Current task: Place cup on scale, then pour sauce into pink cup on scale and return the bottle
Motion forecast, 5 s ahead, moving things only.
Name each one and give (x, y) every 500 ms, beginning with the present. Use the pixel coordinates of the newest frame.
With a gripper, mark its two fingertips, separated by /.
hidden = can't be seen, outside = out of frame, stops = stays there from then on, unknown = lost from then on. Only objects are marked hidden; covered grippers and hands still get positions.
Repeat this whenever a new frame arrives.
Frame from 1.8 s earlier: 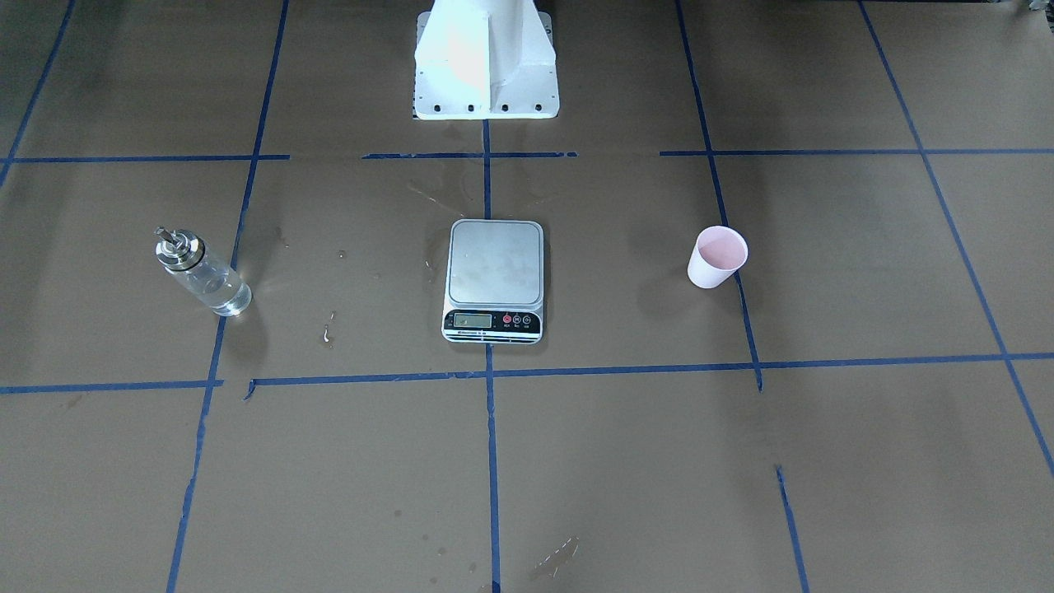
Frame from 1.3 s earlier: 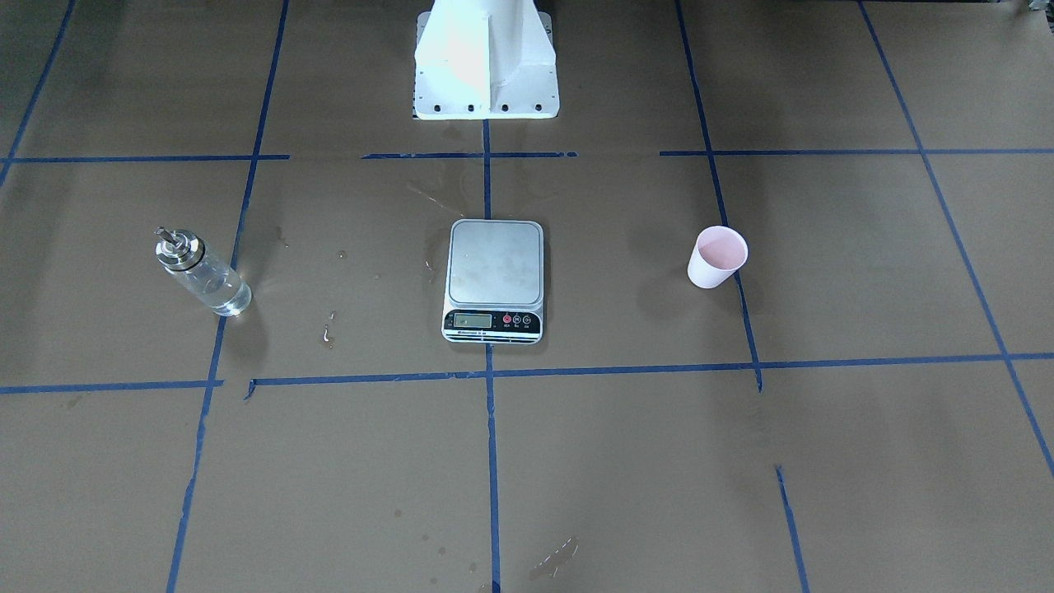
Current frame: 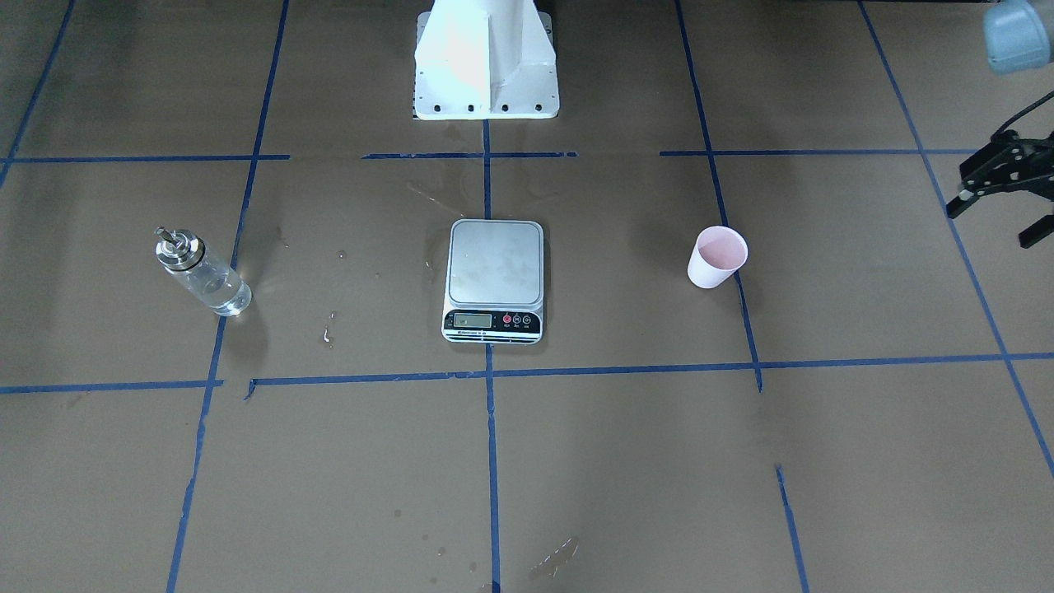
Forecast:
pink cup: (716, 257) (716, 257) (716, 257) (716, 257) (714, 252) (709, 244) (673, 236) (594, 229) (524, 227) (502, 240) (491, 248)
robot's left gripper: (944, 245)/(881, 224) (839, 249)/(783, 248) (784, 244)/(731, 249) (771, 243)/(719, 248) (766, 245)/(718, 250) (738, 250)/(733, 250) (711, 225)/(710, 225) (625, 214)/(624, 215) (547, 216)/(545, 217) (514, 231)/(513, 232) (512, 237)/(511, 237)

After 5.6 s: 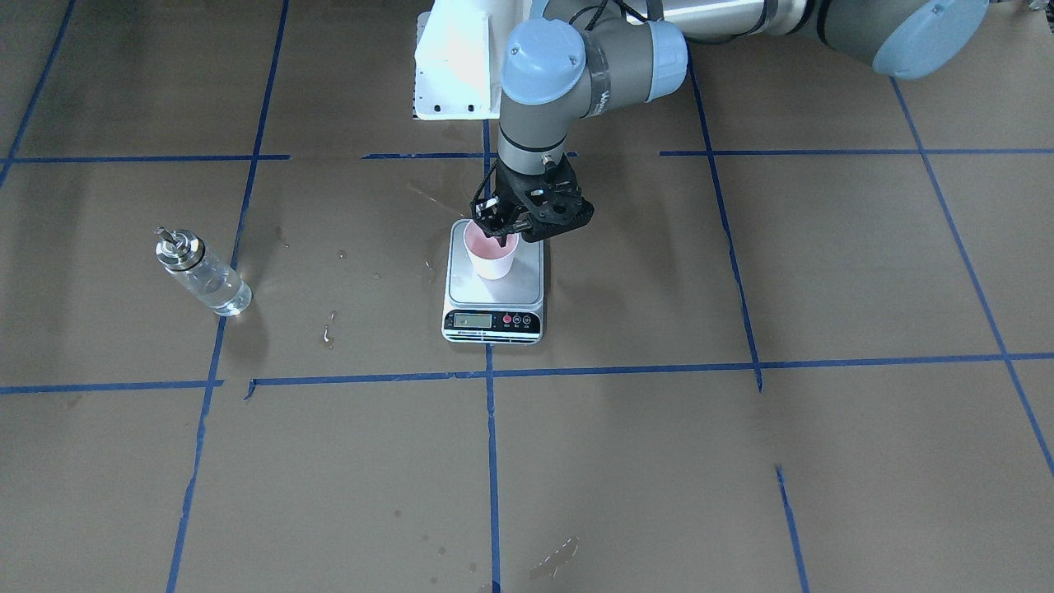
robot's left gripper: (535, 224)/(494, 236) (539, 198)/(481, 208) (621, 192)/(556, 197) (788, 228)/(714, 229) (951, 240)/(866, 228) outside/(979, 211) outside/(1034, 199) outside/(1045, 219) outside/(1051, 239) stops
robot's right gripper: outside outside outside (56, 141)/outside (155, 129)/(84, 129) (175, 165)/(106, 162) (208, 211)/(144, 210) (218, 227)/(155, 227) (235, 243)/(172, 242) (241, 259)/(178, 257) (239, 273)/(175, 269)

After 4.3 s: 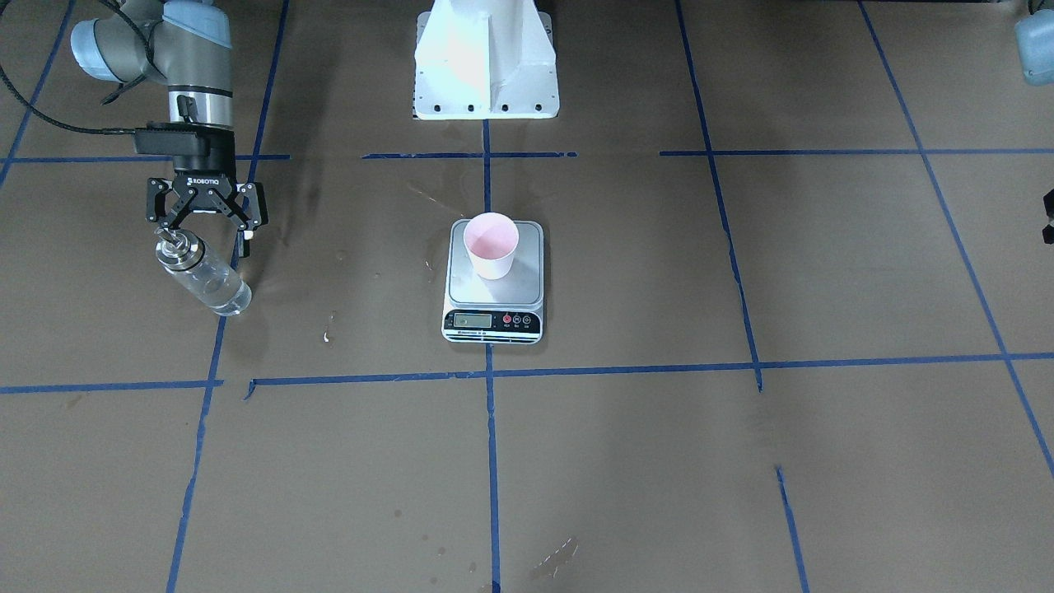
clear glass bottle with metal spout: (204, 273) (204, 273) (204, 273) (201, 275) (197, 275) (196, 256) (244, 240) (293, 228) (332, 225) (340, 230) (347, 235)
robot's right gripper: (241, 256)/(178, 254) (239, 266)/(176, 262) (236, 284)/(172, 279) (234, 290)/(170, 285) (215, 299)/(167, 295) (219, 280)/(165, 279) (269, 263)/(211, 265) (320, 246)/(267, 246) (366, 244)/(327, 236) (358, 259)/(333, 246) (355, 258)/(344, 241)

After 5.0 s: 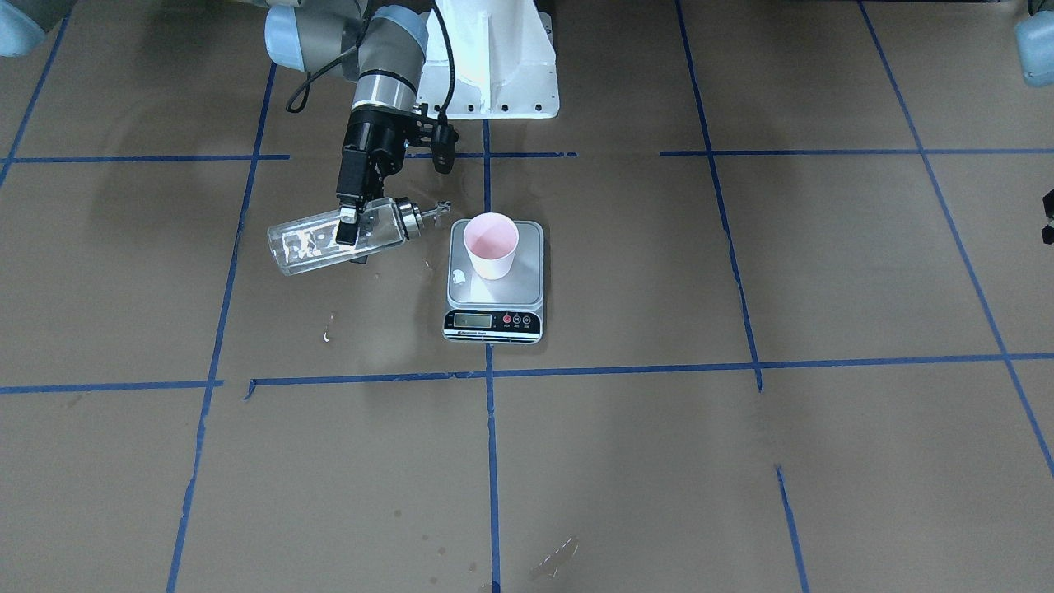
clear glass bottle with metal spout: (348, 236) (351, 230) (355, 225) (357, 219) (355, 212) (357, 211) (361, 216) (366, 220) (369, 219) (369, 215) (344, 208)
robot's right gripper: (355, 258)/(344, 241) (359, 250)/(358, 230) (357, 248)/(363, 225) (352, 243)/(365, 219) (349, 238)/(367, 213) (352, 236)/(370, 211) (354, 237)/(371, 212) (364, 244)/(371, 219) (375, 246)/(368, 222) (381, 239)/(362, 218) (385, 200)/(345, 186)

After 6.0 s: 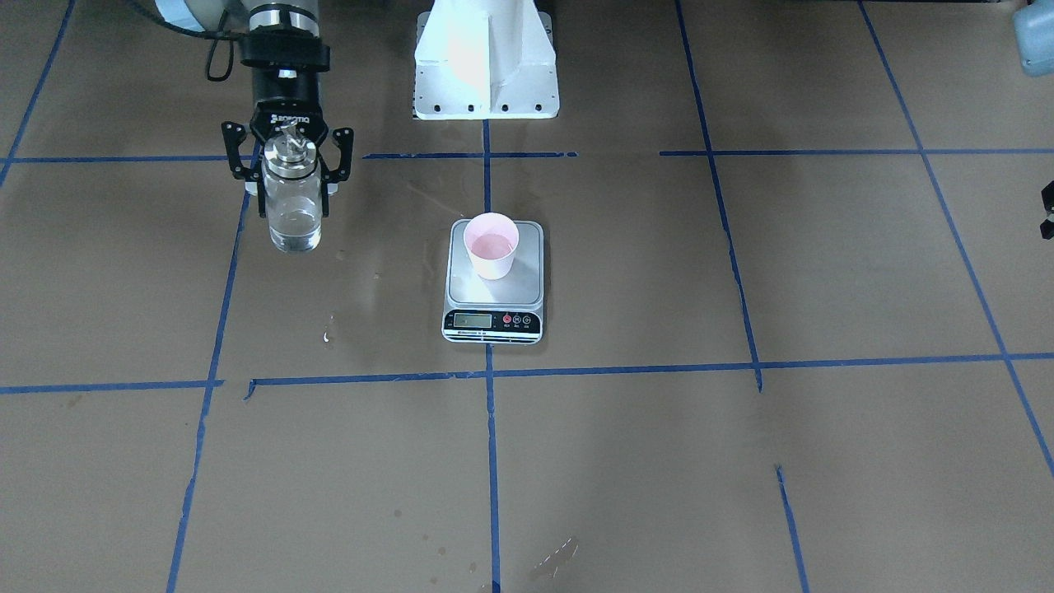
clear glass bottle with metal spout: (293, 194) (268, 211) (244, 227) (222, 243) (215, 256) (208, 269) stops
robot's right gripper: (328, 210)/(273, 209) (292, 234)/(239, 238) (267, 249)/(217, 252) (242, 269)/(194, 271) (222, 290)/(175, 290) (224, 294)/(177, 293) (229, 292)/(180, 291) (235, 286)/(170, 286) (242, 270)/(176, 269) (234, 234)/(166, 228) (231, 196)/(162, 187)

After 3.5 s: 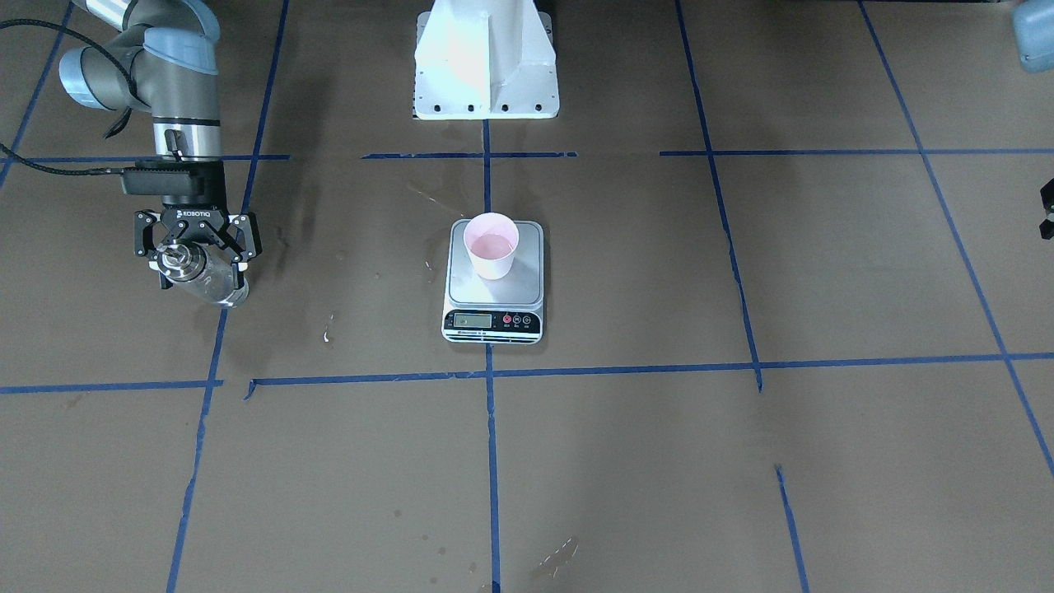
robot's left gripper: outside/(1048, 236) outside/(1048, 236) outside/(1048, 236) outside/(1048, 236) outside/(1048, 235) outside/(1047, 233) outside/(1045, 230) outside/(1034, 221) outside outside outside
robot's right gripper: (235, 287)/(170, 286) (242, 270)/(176, 270) (235, 235)/(166, 229) (231, 197)/(162, 188) (214, 149)/(140, 144) (75, 144)/outside outside outside outside stops

